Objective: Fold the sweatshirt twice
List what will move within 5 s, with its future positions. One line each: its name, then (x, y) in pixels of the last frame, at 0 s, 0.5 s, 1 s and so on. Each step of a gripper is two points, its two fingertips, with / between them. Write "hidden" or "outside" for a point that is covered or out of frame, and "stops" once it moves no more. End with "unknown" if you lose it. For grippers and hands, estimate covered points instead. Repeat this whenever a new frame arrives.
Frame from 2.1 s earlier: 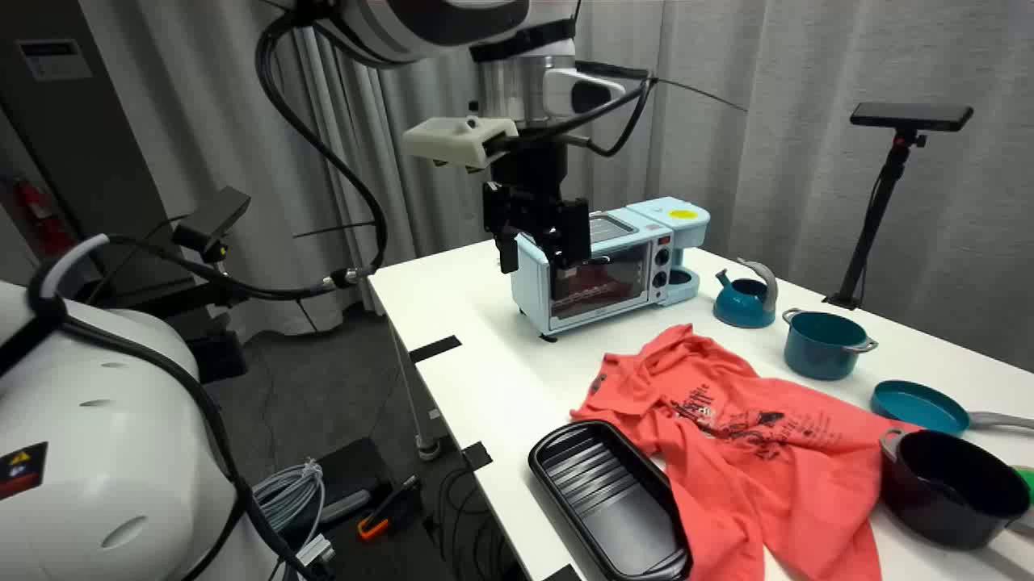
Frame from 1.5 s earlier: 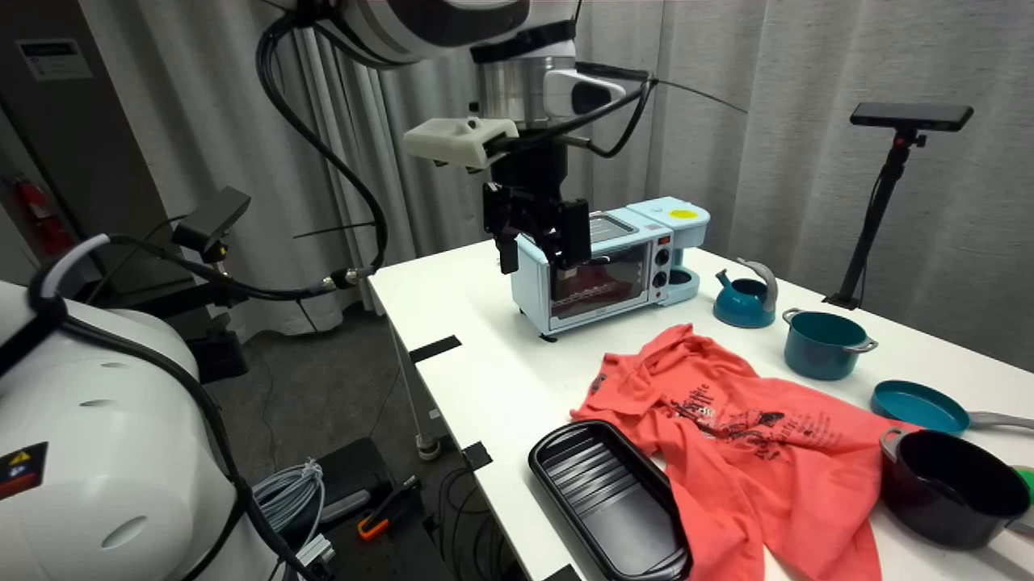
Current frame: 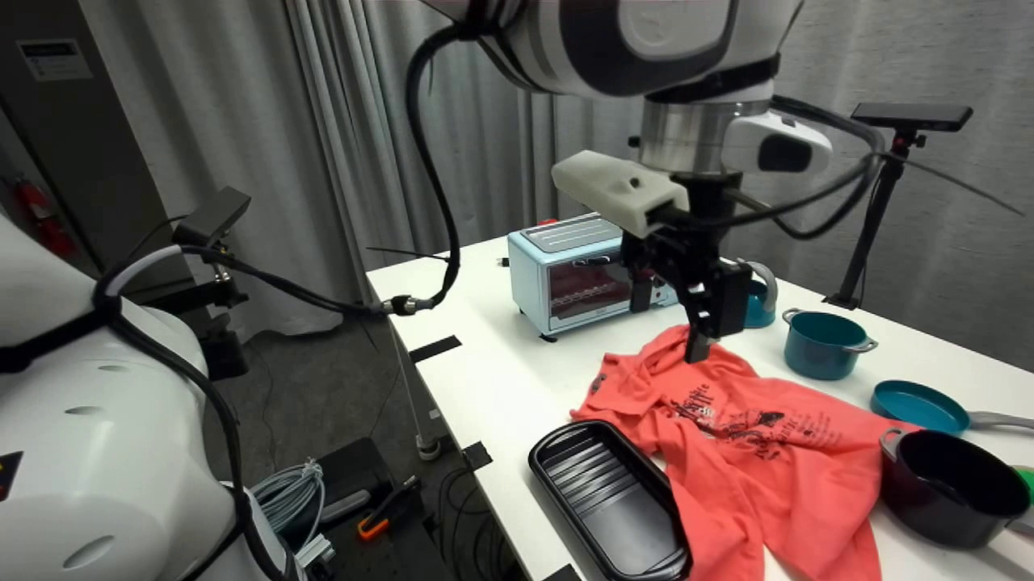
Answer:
gripper: (691, 355)/(641, 310) (744, 458)/(696, 400) (753, 470)/(708, 409) (774, 543)/(730, 468) outside/(722, 553) outside outside outside (784, 430)/(783, 428) (771, 286)/(770, 284) (757, 234)/(745, 219)

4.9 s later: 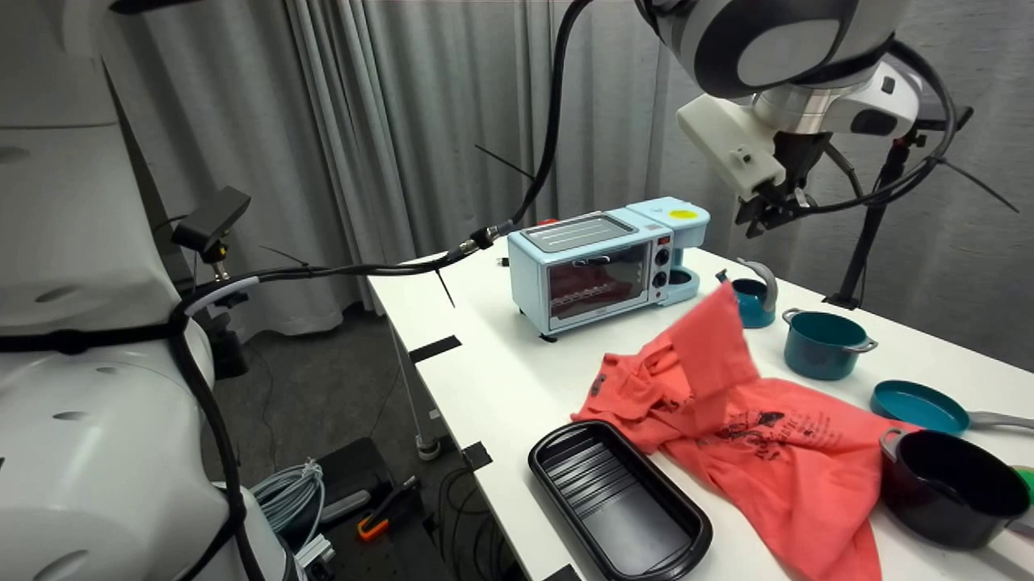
coral red sweatshirt: (746, 428) (750, 436) (750, 436) (750, 436) (750, 436) (750, 436) (750, 436) (750, 436) (743, 428) (734, 414) (718, 396)
gripper: (756, 235)/(746, 223) (796, 262)/(765, 222) (835, 391)/(800, 330) (825, 451)/(795, 388) (840, 485)/(799, 420) (858, 528)/(812, 461) (855, 561)/(812, 492) outside/(811, 524) (839, 545)/(822, 516) (825, 419)/(823, 416) (734, 319)/(731, 317)

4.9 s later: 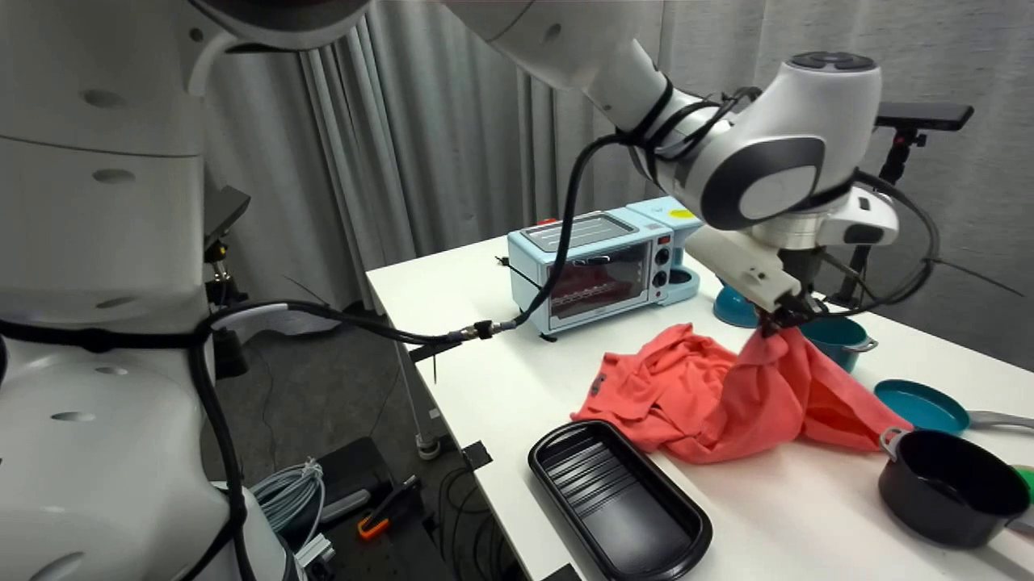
coral red sweatshirt: (732, 399) (682, 389) (669, 389) stops
gripper: (769, 334)/(767, 332) (635, 325)/(633, 323) (594, 344)/(583, 339) (652, 323)/(614, 305) (730, 289)/(684, 260) (733, 297)/(689, 267) (773, 327)/(734, 291) (759, 349)/(728, 312) (767, 369)/(737, 330) (754, 366)/(734, 339) (747, 348)/(745, 345)

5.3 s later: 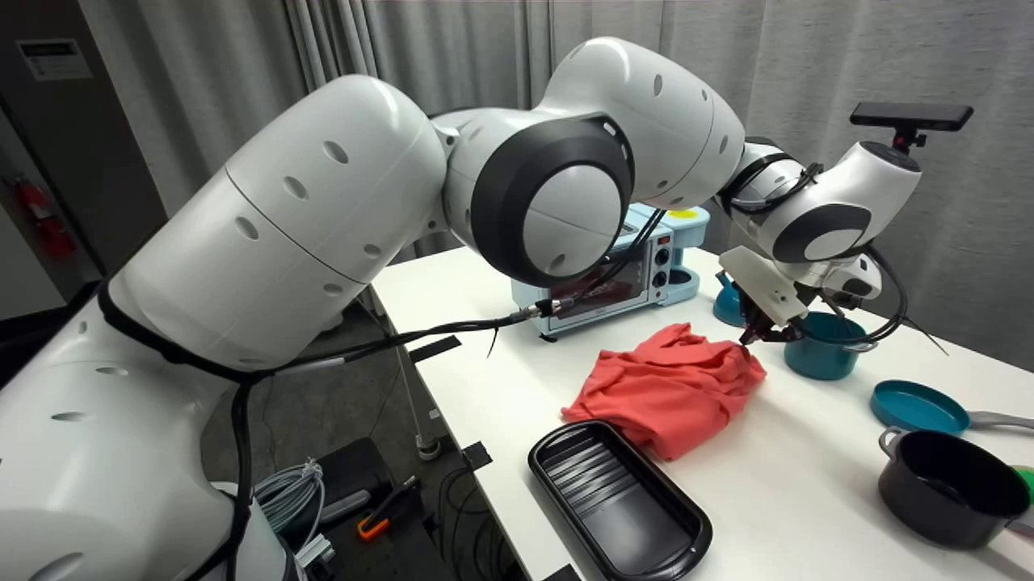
gripper: (747, 343)/(747, 342) (763, 350)/(751, 340) (765, 360)/(732, 330) (749, 362)/(715, 329) (746, 362)/(716, 333) (749, 366)/(710, 330) (747, 372)/(701, 337) (730, 401)/(687, 373) (727, 381)/(682, 358) (733, 375)/(684, 354) (721, 369)/(688, 360)

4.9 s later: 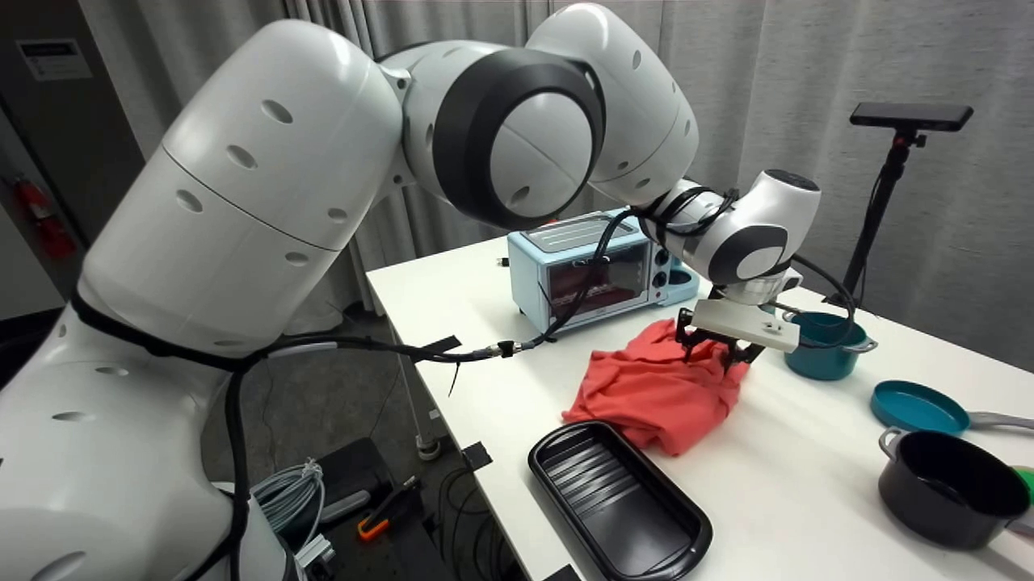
coral red sweatshirt: (659, 387) (659, 387) (655, 389) (647, 382) (642, 376) (646, 376) (645, 377) (648, 379) (658, 384) (698, 395) (727, 405)
gripper: (723, 371)/(687, 359) (709, 355)/(702, 354) (665, 346)/(663, 346) (642, 311)/(640, 310) (660, 286)/(652, 284) (684, 299)/(649, 286) (711, 361)/(661, 340) (683, 401)/(634, 384) (698, 407)/(647, 403) (782, 404)/(723, 406) (869, 437)/(796, 430)

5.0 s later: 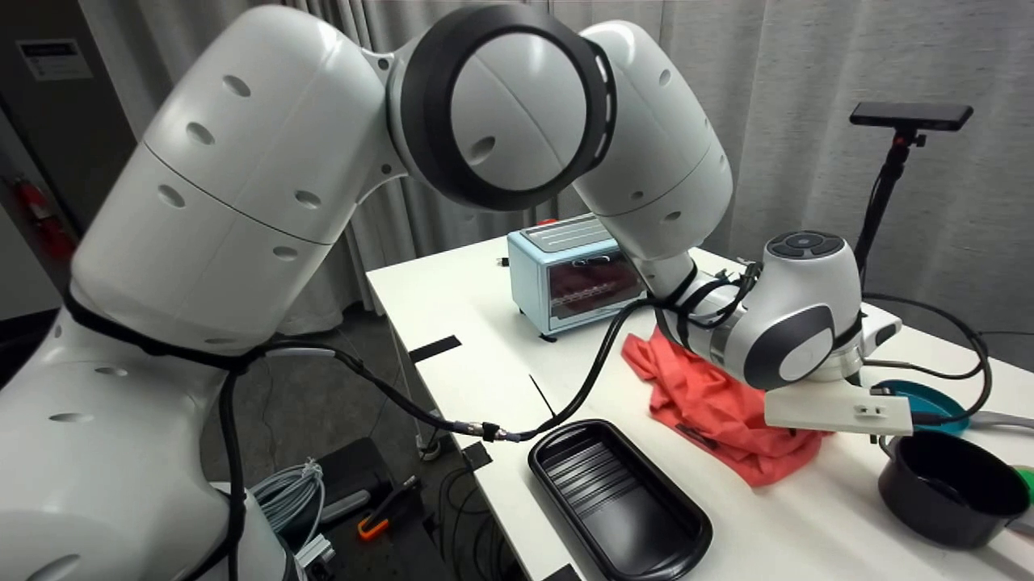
coral red sweatshirt: (727, 405) (727, 402) (727, 402) (730, 402) (725, 382) (697, 362) (662, 357) (629, 349) (616, 351) stops
gripper: (869, 437)/(796, 430) (832, 433)/(765, 417) (816, 430)/(770, 416) (806, 429)/(797, 426) (797, 381)/(794, 380) (721, 308)/(717, 307) (654, 320)/(651, 320) (617, 302)/(614, 302) (591, 317)/(588, 317) (594, 348)/(574, 345) (615, 332)/(569, 327)

